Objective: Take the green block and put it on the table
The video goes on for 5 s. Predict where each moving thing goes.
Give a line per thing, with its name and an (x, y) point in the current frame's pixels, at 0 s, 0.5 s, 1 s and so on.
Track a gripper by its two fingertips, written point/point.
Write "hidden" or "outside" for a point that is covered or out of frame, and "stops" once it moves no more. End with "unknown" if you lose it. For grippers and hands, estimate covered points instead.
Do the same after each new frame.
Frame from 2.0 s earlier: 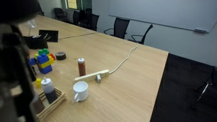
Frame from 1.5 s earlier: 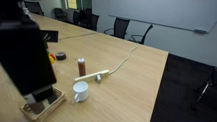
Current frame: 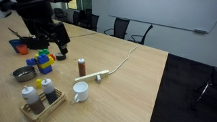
gripper: (65, 53)/(48, 47) (56, 53)/(41, 49) (57, 51)/(43, 46) (56, 52)/(42, 47) (49, 57)/(35, 55) (53, 51)/(40, 51) (52, 50)/(39, 49) (50, 52)/(37, 50) (50, 52)/(39, 50) (49, 52)/(44, 52) (49, 53)/(44, 52)

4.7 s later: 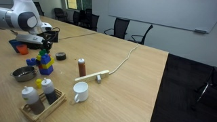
green toy block: (43, 53) (43, 53) (45, 53) (48, 53) (46, 53) (46, 53) (46, 53) (45, 53) (45, 53) (44, 53) (44, 51)
multicolored block stack: (45, 64) (45, 64) (47, 64) (50, 64) (49, 64) (49, 64) (49, 64) stops

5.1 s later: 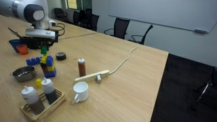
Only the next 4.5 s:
green toy block: (44, 50) (44, 45) (39, 49) (31, 59) (17, 70) (12, 76) (13, 80) (12, 84) (14, 87) (17, 90)
gripper: (48, 50)/(43, 50) (49, 44)/(44, 44) (45, 47)/(40, 47) (37, 58)/(31, 58) (24, 67)/(17, 67) (21, 74)/(14, 73) (22, 76)/(14, 76) (19, 80)/(12, 80) (24, 84)/(17, 84) (26, 84)/(15, 84)

